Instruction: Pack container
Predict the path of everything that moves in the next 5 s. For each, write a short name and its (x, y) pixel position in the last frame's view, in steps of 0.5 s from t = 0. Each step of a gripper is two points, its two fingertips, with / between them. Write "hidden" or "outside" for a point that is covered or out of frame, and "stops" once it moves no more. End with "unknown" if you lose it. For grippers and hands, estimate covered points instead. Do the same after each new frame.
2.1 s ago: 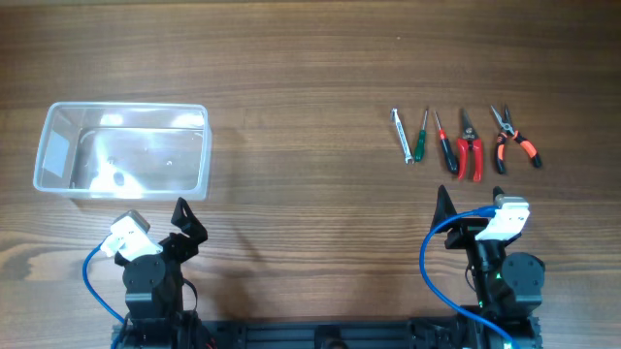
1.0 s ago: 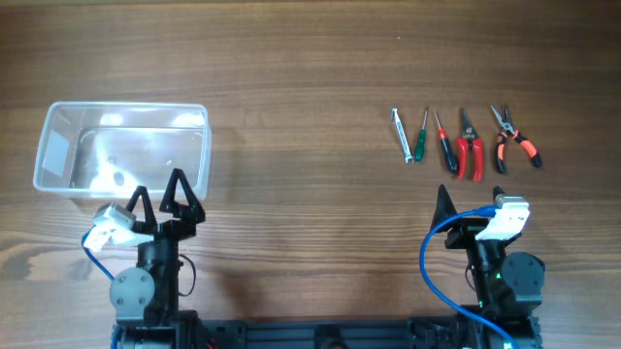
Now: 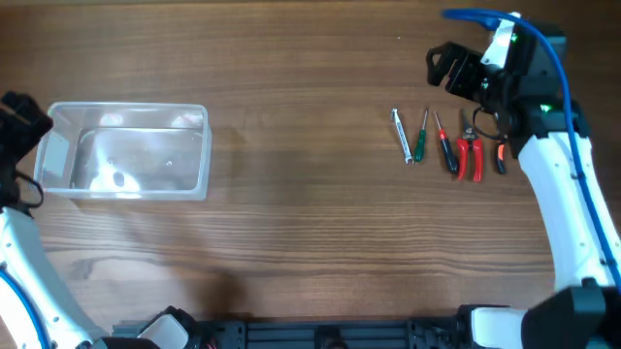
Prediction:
clear plastic container: (123, 150) (123, 150) (147, 147) (218, 140) (285, 134) stops
orange and black pliers: (514, 142) (514, 142) (514, 142) (514, 142) (514, 142) (514, 142) (514, 142) hidden (274, 102) (270, 127) (280, 131)
left gripper: (8, 94)/(29, 99) (58, 131)/(66, 163) (73, 145)/(75, 174) (151, 139)/(152, 168) (205, 114)/(210, 134) (102, 47)/(124, 35) (27, 58)/(49, 42) stops
right gripper: (430, 56)/(436, 81) (425, 66)/(431, 87) (423, 72)/(429, 92) (443, 85)/(454, 100) (473, 106)/(491, 116) (510, 145)/(533, 155) (500, 151)/(522, 153) (461, 138)/(480, 137) (292, 123)/(301, 109) (330, 143)/(344, 132) (447, 145)/(475, 148)

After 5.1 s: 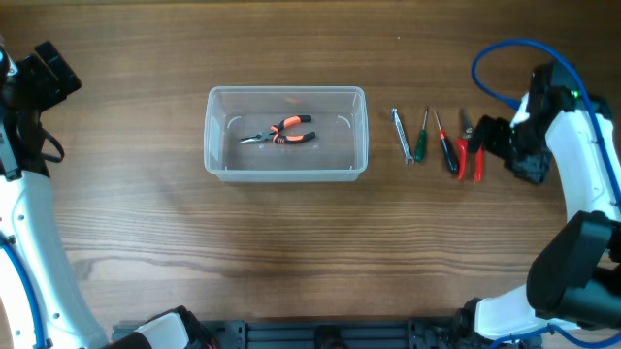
red-handled snips: (470, 146) (468, 147) (467, 147) (471, 147) (475, 118) (419, 98) (310, 122) (317, 127) (318, 127) (318, 127) hidden
red and black screwdriver: (446, 145) (446, 145) (446, 145) (445, 145) (445, 145) (445, 145) hidden (445, 145) (445, 145) (444, 77) (341, 110)
right gripper: (471, 145)/(501, 151) (459, 155)/(487, 157) (452, 156)/(479, 159) (459, 152)/(484, 156) (468, 127)/(490, 129) (421, 112)/(437, 106) (322, 134)/(329, 114) (416, 133)/(433, 127) (454, 145)/(472, 146) (438, 95)/(452, 95) (346, 124)/(353, 116)

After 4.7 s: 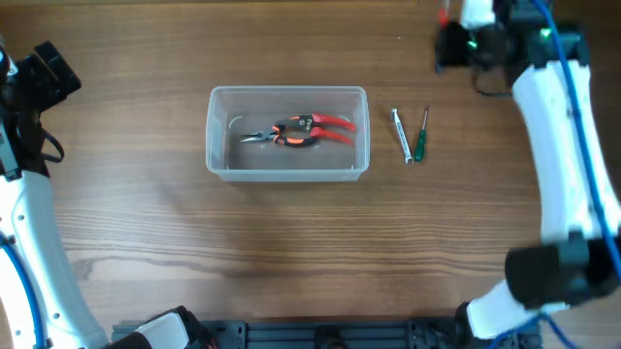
red and black screwdriver: (442, 31) (274, 162) (276, 173) (276, 173) (276, 173) (276, 173) (276, 173) (276, 173) (276, 173) (276, 173) (266, 174)
green screwdriver: (421, 139) (421, 139) (421, 139) (423, 140) (424, 141) hidden (273, 162) (274, 156) (275, 150) (276, 149) (268, 150)
small silver wrench: (402, 137) (402, 137) (402, 137) (402, 137) (402, 137) (402, 137) (402, 137) (395, 138) (388, 139) stops
right gripper: (438, 56)/(451, 56) (285, 169)/(287, 155) (436, 66)/(454, 66) (427, 105)/(442, 107) (418, 142)/(431, 144) (309, 122)/(318, 112) (287, 165)/(288, 153) (330, 149)/(339, 142) (378, 130)/(396, 127) (390, 115)/(408, 112) (371, 125)/(390, 116)

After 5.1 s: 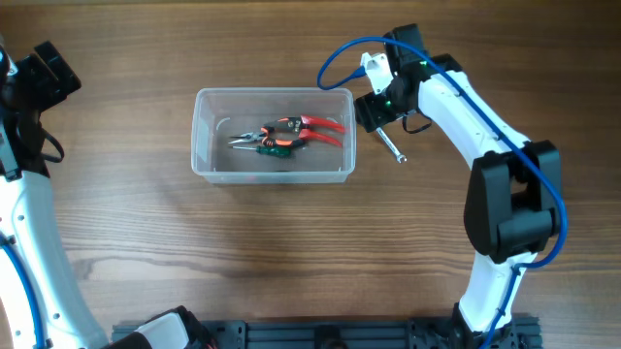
small silver wrench: (387, 140) (388, 140) (391, 109) (347, 87) (294, 147) (291, 158) stops
left gripper: (27, 58)/(49, 42) (27, 58)/(49, 42) (27, 58)/(49, 42) (27, 58)/(49, 42) (27, 58)/(49, 42) (27, 58)/(49, 42) (27, 58)/(49, 42) (27, 58)/(49, 42) (27, 58)/(49, 42) (27, 58)/(49, 42) (31, 55)/(62, 44)
right gripper: (366, 128)/(385, 118) (375, 131)/(387, 125) (383, 105)/(394, 100) (349, 99)/(361, 91) (299, 153)/(300, 142) (266, 78)/(281, 64) (380, 52)/(417, 70) (438, 91)/(493, 105) (431, 182)/(494, 162) (423, 188)/(482, 168) (423, 188)/(482, 168)

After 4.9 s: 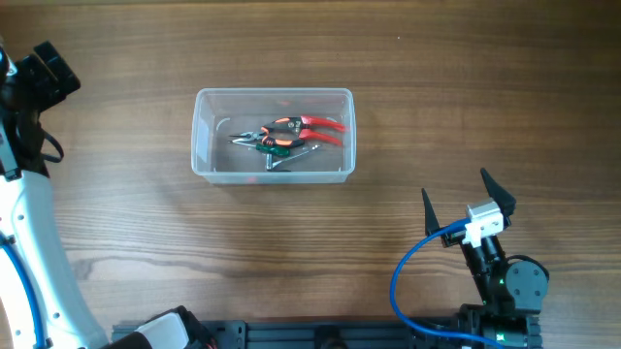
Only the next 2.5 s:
left gripper: (27, 58)/(49, 42) (49, 41)/(118, 54) (104, 118)/(164, 121) (159, 196)/(210, 188) stops

